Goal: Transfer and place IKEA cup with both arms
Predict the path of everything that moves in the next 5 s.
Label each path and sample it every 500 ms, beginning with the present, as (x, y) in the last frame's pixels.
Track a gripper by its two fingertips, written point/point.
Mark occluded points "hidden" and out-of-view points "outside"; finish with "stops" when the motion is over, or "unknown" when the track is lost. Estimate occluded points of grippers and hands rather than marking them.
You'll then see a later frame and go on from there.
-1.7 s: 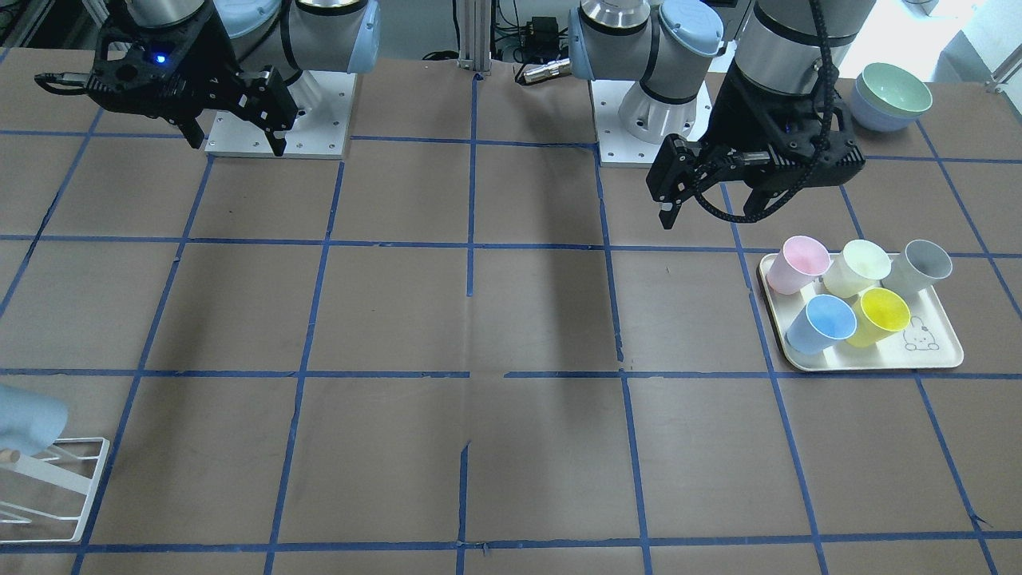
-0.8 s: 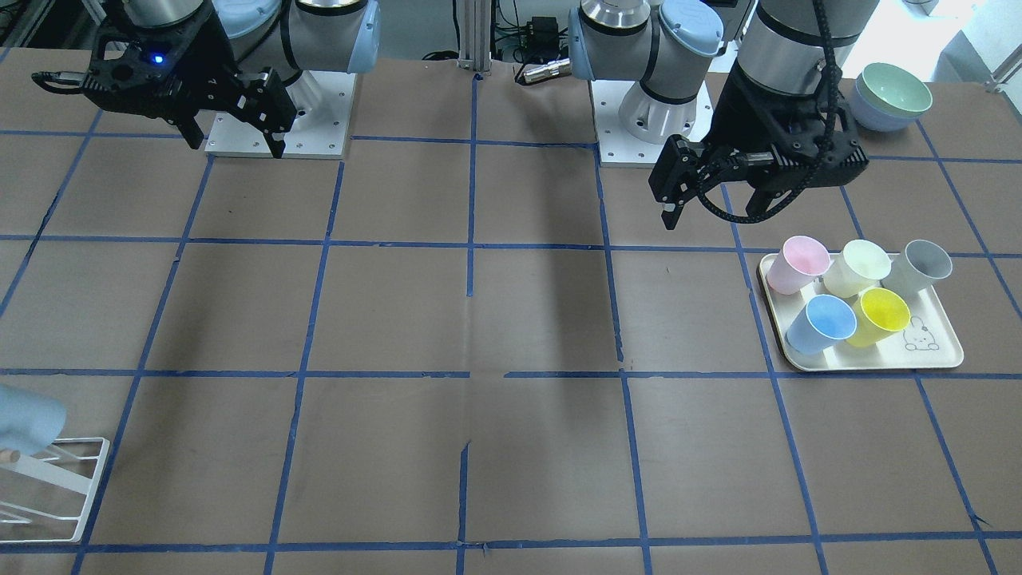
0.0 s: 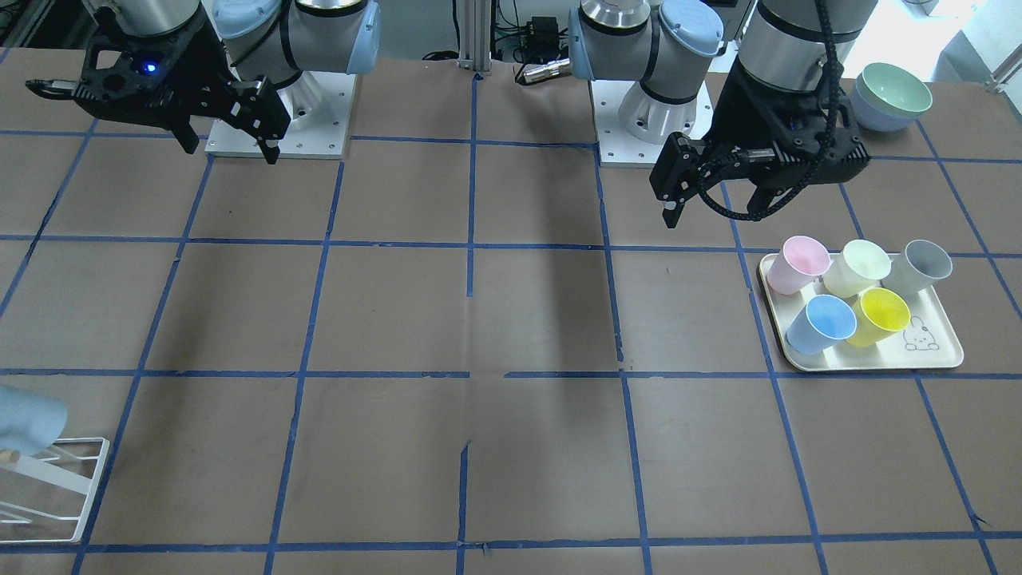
robot's right gripper: (250, 167)/(177, 156) (163, 206)/(84, 202) (92, 248)/(8, 252) (43, 291)/outside (30, 336)/outside (28, 375)/outside (31, 388)/outside (38, 395)/outside (38, 397)/outside (36, 398)/outside (30, 399)/outside

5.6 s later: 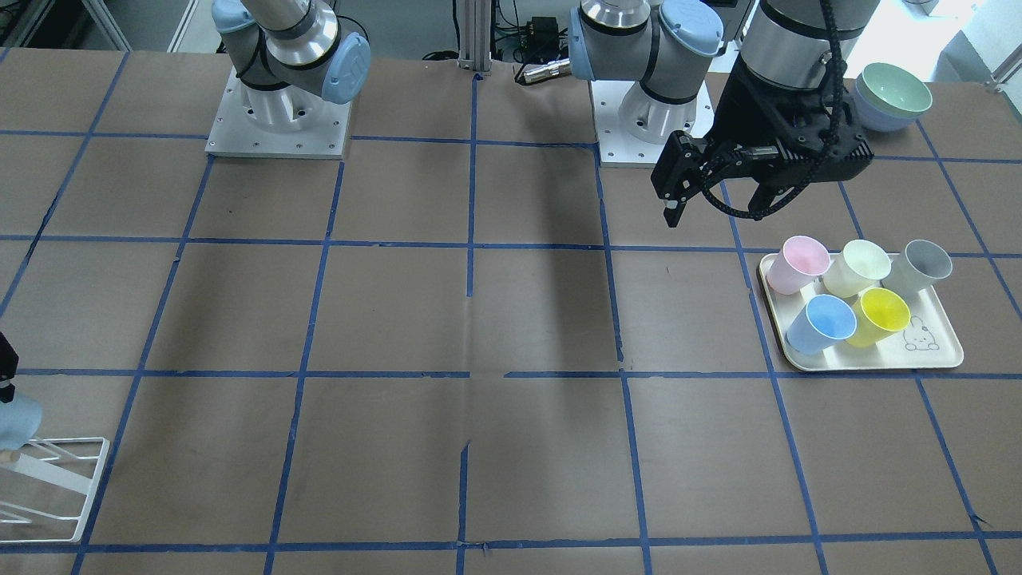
light blue cup: (6, 420) (4, 383) (1, 346) (49, 316) (154, 293) (260, 271) (383, 230) (450, 184) (441, 174) (460, 167) (486, 161)
robot's left gripper: (750, 216)/(673, 223) (750, 221)/(673, 223) (729, 226)/(659, 218) (710, 228)/(649, 212) (671, 235)/(624, 208) (626, 235)/(598, 194) (604, 227)/(589, 173) (587, 219)/(576, 161) (557, 196)/(547, 129) (538, 183)/(530, 107) (516, 174)/(505, 99)
robot's right gripper: (6, 394)/outside outside outside (20, 270)/outside (164, 248)/(108, 266) (300, 243)/(244, 255) (423, 198)/(377, 222) (444, 151)/(419, 188) (422, 144)/(421, 179) (457, 142)/(455, 174) (475, 139)/(474, 170)

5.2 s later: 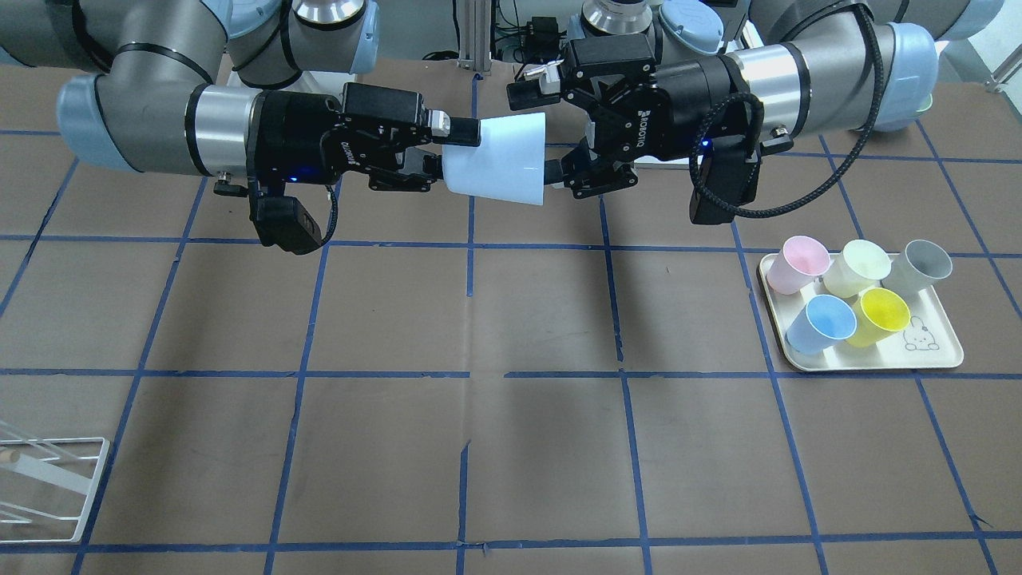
light blue cup: (497, 158) (499, 158) (500, 159) (504, 166) (527, 189) (549, 213) (621, 239) (779, 266) (936, 294) (970, 306) (958, 313)
robot's left gripper: (516, 174)/(505, 102) (515, 167)/(505, 101) (504, 151)/(498, 115) (500, 138)/(498, 129) (499, 136)/(498, 133) (512, 164)/(511, 161) (639, 250)/(637, 249) (812, 273)/(809, 273) (926, 284)/(924, 284) (960, 299)/(957, 299) (941, 310)/(938, 309)
robot's right gripper: (478, 136)/(476, 167) (481, 134)/(479, 165) (481, 136)/(479, 167) (480, 136)/(478, 167) (466, 136)/(465, 171) (364, 187)/(381, 213) (334, 229)/(321, 237) (322, 221)/(272, 213) (286, 203)/(215, 190) (271, 167)/(195, 158) (279, 179)/(203, 172)

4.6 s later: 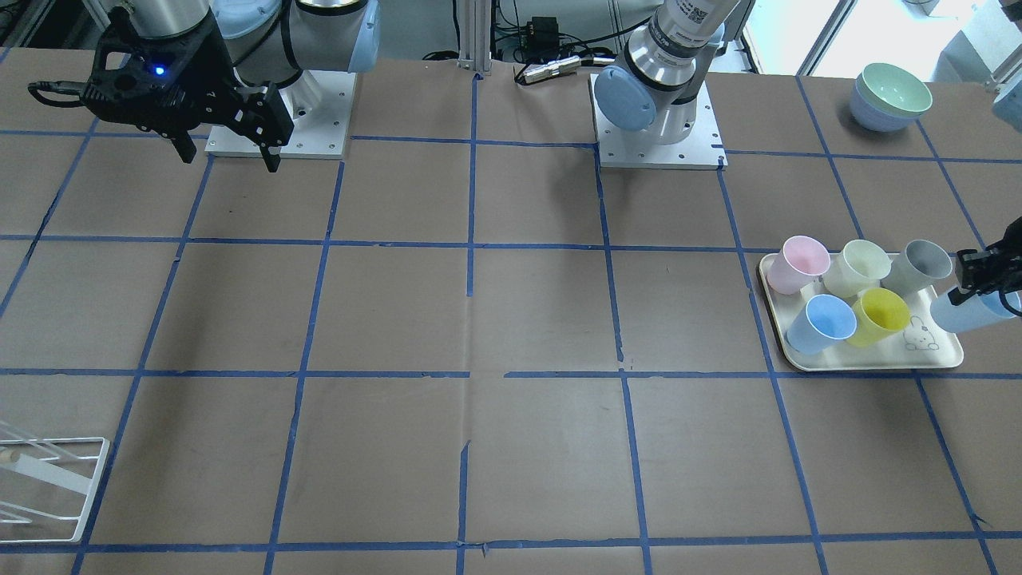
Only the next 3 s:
light blue cup: (973, 308) (952, 315) (937, 319) stops
robot's left gripper: (954, 302)/(952, 302) (939, 312)/(934, 311) (969, 301)/(924, 294) (952, 262)/(898, 254) (860, 227)/(799, 228) (760, 210)/(694, 214) (718, 214)/(644, 215)
robot's right gripper: (272, 169)/(196, 161) (280, 184)/(204, 178) stops

